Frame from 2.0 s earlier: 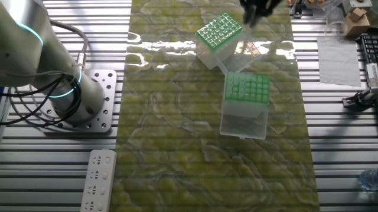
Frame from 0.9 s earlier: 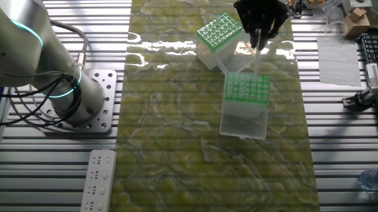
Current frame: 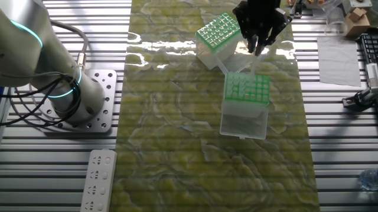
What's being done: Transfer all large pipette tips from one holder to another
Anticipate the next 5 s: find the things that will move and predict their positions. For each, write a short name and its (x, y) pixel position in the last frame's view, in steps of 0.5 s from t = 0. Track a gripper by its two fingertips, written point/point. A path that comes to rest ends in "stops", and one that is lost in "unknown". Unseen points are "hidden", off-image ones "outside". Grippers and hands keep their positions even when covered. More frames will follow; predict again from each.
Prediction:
large clear pipette tip: (253, 64) (251, 67) (249, 69) (249, 73) (248, 77) (248, 82) (247, 86) (247, 91) (246, 94) stops
gripper: (254, 53)/(257, 54) (252, 55)/(255, 56) (249, 57)/(252, 58) (249, 61)/(252, 62) (248, 62)/(251, 64) (242, 59)/(255, 65) (243, 58)/(254, 66) (243, 57)/(254, 66) (243, 57)/(253, 66) (243, 57)/(253, 66) (235, 35)/(240, 40)

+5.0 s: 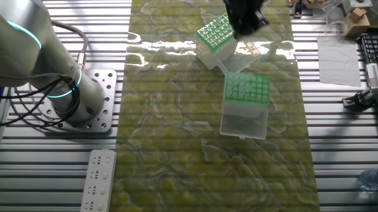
large clear pipette tip: (217, 37) (217, 37) (217, 37) (217, 37) (217, 37) (217, 37) (217, 37) (218, 36) (218, 34) (218, 29) (216, 24)
gripper: (235, 35)/(240, 40) (229, 18)/(229, 18) (222, 9)/(222, 9) (220, 9)/(221, 16) (220, 11)/(222, 22) (219, 14)/(221, 25) (218, 16)/(220, 27) (218, 20)/(219, 25) (218, 20)/(219, 23) (218, 14)/(219, 16) (217, 5)/(218, 8)

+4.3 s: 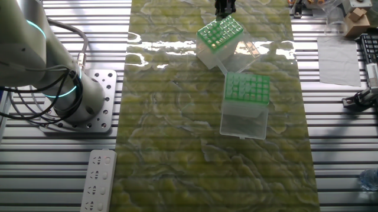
large clear pipette tip: (218, 31) (217, 26) (216, 22) (215, 17) (215, 16) (215, 14) (217, 15) (224, 25) (234, 39) (245, 50) (256, 49)
gripper: (219, 17)/(219, 20) (218, 8)/(218, 10) (217, 4)/(218, 7) (220, 3)/(221, 5) (221, 1)/(222, 3) outside/(224, 1) outside/(225, 2) (232, 9)/(233, 12) (241, 29)/(243, 31) (249, 36)/(252, 38) (258, 36)/(261, 38)

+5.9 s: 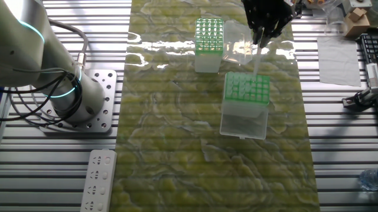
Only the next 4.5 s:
large clear pipette tip: (258, 58) (255, 63) (254, 66) (254, 66) (251, 68) (252, 69) (251, 71) (249, 90) stops
gripper: (259, 45)/(262, 46) (256, 50)/(259, 52) (255, 52)/(258, 54) (255, 52)/(258, 54) (252, 54)/(255, 56) (253, 54)/(256, 56) (252, 58)/(255, 60) (250, 60)/(255, 63) (249, 55)/(255, 59) (252, 35)/(252, 35)

